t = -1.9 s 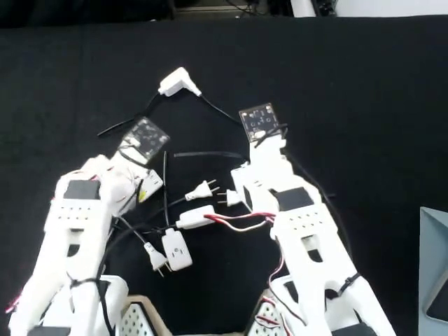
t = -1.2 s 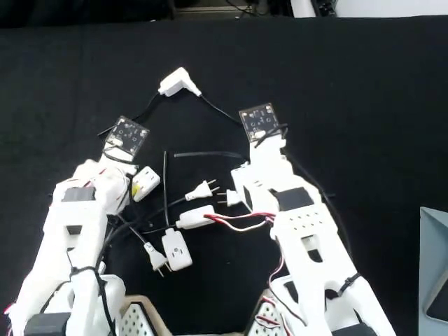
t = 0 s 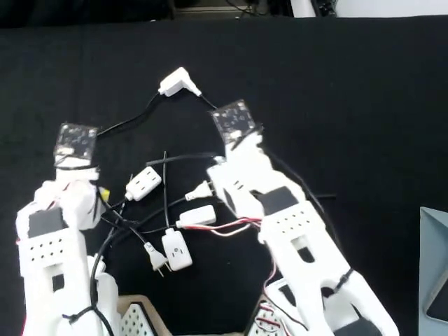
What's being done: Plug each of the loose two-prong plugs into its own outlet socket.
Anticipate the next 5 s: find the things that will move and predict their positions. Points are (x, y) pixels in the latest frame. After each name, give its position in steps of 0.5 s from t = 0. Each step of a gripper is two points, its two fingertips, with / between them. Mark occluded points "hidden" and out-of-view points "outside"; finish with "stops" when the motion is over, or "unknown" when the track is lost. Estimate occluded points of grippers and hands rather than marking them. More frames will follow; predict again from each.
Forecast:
left gripper: (87, 192)/(105, 197) (73, 204)/(93, 204) (68, 205)/(87, 203) (66, 205)/(85, 203) (66, 205)/(85, 203) (66, 205)/(85, 203) (66, 205)/(85, 203) (66, 205)/(85, 203) (66, 205)/(85, 203) (66, 204)/(86, 202) (68, 199)/(88, 197)
right gripper: (218, 163)/(229, 158) (175, 166)/(185, 158) (159, 169)/(168, 161) (152, 171)/(162, 162) (149, 171)/(159, 163) (149, 169)/(159, 160) (149, 168)/(159, 160) (149, 170)/(159, 161) (148, 174)/(159, 165) (155, 178)/(170, 168) (183, 177)/(201, 167)

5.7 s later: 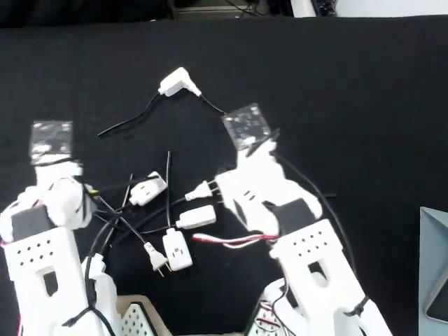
white socket with black cord: (148, 189) (148, 191) (149, 192) (150, 195) (149, 192) (136, 158) (132, 122) (127, 105) (123, 103) stops
white two-prong plug with black cord: (154, 180) (159, 186) (164, 193) (168, 204) (168, 197) (158, 155) (151, 116) (144, 97) (141, 95) stops
left gripper: (70, 192)/(92, 190) (72, 177)/(96, 179) (83, 170)/(109, 176) (127, 188)/(149, 199) (137, 188)/(156, 199) (127, 153)/(145, 161) (124, 118)/(142, 121) (117, 101)/(140, 102) (107, 109)/(133, 111) (95, 126)/(124, 131) (84, 144)/(115, 150)
right gripper: (223, 176)/(245, 166) (232, 174)/(255, 166) (240, 173)/(262, 166) (240, 174)/(262, 168) (240, 174)/(262, 168) (240, 174)/(262, 168) (240, 174)/(262, 168) (240, 174)/(262, 168) (240, 174)/(263, 170) (241, 175)/(263, 173) (242, 175)/(264, 176)

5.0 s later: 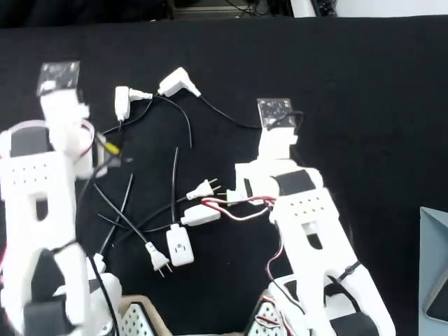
white two-prong plug with black cord: (234, 198) (234, 198) (234, 198) (234, 195) (234, 192) (234, 190) (234, 190) (234, 190) (236, 185) stops
left gripper: (84, 144)/(115, 150) (85, 193)/(116, 194) (88, 204)/(118, 202) stops
right gripper: (242, 175)/(264, 176) (239, 178)/(261, 186) (232, 184)/(253, 195) (231, 182)/(250, 195) (229, 181)/(247, 195) (235, 180)/(252, 194) (245, 180)/(263, 194) (256, 181)/(274, 194) (279, 145)/(298, 156) (251, 159)/(271, 169) (229, 171)/(249, 181)

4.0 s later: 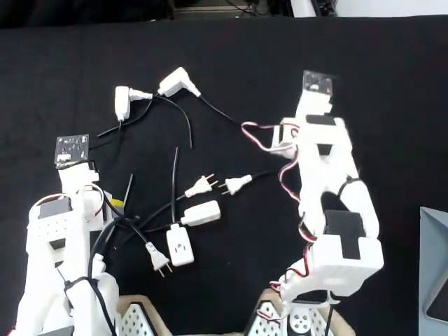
white two-prong plug with black cord: (236, 185) (236, 185) (236, 185) (235, 186) (242, 184) (267, 185) (280, 201) (282, 208) (282, 209) (276, 210) (273, 212)
right gripper: (279, 145)/(298, 156) (251, 159)/(271, 169) (229, 171)/(249, 181) (232, 176)/(246, 186) (241, 174)/(251, 181) (262, 174)/(274, 178) (272, 191)/(285, 191) (274, 197)/(287, 197) (274, 198)/(287, 197) (269, 199)/(281, 199) (265, 201)/(278, 200)

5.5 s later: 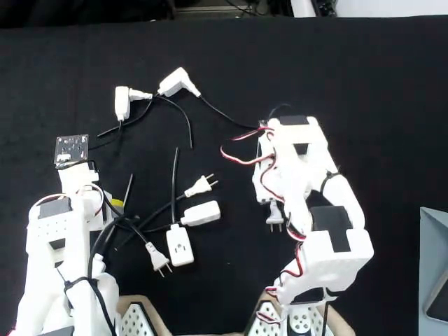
white two-prong plug with black cord: (274, 216) (274, 216) (274, 216) (272, 217) (267, 219) (263, 224) (264, 228) (266, 231) (265, 232) (264, 223) (253, 192)
left gripper: (90, 207)/(120, 205) (90, 207)/(120, 205) (90, 207)/(120, 205) (90, 207)/(120, 205) (90, 207)/(120, 205) (90, 207)/(120, 205) (90, 207)/(120, 205) (90, 207)/(120, 205) (90, 207)/(120, 205) (90, 206)/(119, 205) (83, 191)/(114, 189)
right gripper: (262, 202)/(281, 200) (264, 203)/(285, 202) (272, 213)/(293, 212) (262, 214)/(282, 212) (256, 216)/(273, 213) (256, 218)/(270, 214) (256, 222)/(270, 217) (257, 225)/(271, 219) (256, 226)/(269, 221) (256, 217)/(269, 213) (247, 189)/(259, 184)

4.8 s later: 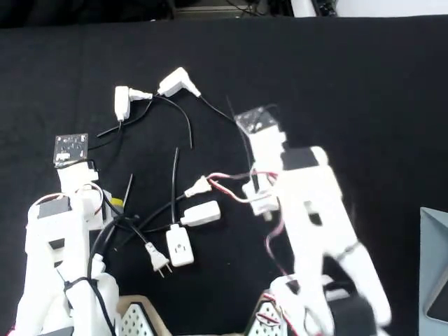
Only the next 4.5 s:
white two-prong plug with black cord: (265, 208) (231, 178) (194, 191) (186, 213) hidden hidden hidden hidden hidden hidden
white socket with black cord: (180, 246) (180, 246) (180, 246) (180, 246) (180, 246) (180, 246) (180, 246) (180, 246) (180, 238) (180, 226)
left gripper: (90, 206)/(119, 204) (80, 171)/(114, 168) (100, 155)/(142, 152) (142, 162)/(182, 176) (125, 167)/(166, 180) (106, 174)/(147, 181) (129, 194)/(163, 207) (162, 206)/(189, 222) (175, 190)/(197, 204) (176, 161)/(193, 172)
right gripper: (258, 204)/(270, 200) (228, 177)/(239, 171) (191, 190)/(201, 182) (181, 208)/(191, 199) (202, 202)/(212, 194) (236, 189)/(247, 184) (269, 181)/(281, 178) (286, 179)/(299, 177) (290, 179)/(302, 178) (290, 179)/(302, 178)

